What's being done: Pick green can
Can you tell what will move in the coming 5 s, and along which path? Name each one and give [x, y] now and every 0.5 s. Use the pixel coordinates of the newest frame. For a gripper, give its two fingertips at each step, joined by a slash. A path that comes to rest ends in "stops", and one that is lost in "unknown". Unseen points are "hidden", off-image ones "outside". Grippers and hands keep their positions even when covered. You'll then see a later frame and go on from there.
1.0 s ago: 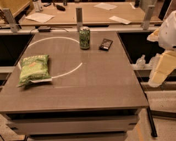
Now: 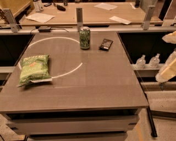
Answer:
robot gripper: [159, 79]/[164, 39] [162, 75]/[170, 42] [158, 70]/[163, 44] [147, 67]/[153, 43] [139, 67]/[150, 44] [131, 66]/[146, 45] [127, 65]/[142, 45] [122, 63]/[137, 44] [115, 58]/[130, 41] [110, 55]/[127, 40] [106, 55]/[124, 39]

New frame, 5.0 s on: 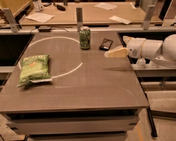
green can: [85, 38] [85, 38] [85, 38] [85, 38] [85, 38] [85, 38] [85, 38] [85, 38] [85, 38] [85, 39] [91, 36]
robot gripper: [106, 55]/[124, 39] [101, 53]/[118, 36] [96, 50]/[111, 33] [92, 48]/[105, 32] [89, 48]/[102, 32] [86, 48]/[99, 33] [82, 48]/[95, 34] [80, 48]/[91, 34] [78, 45]/[89, 33] [81, 42]/[86, 35] [88, 40]/[92, 33]

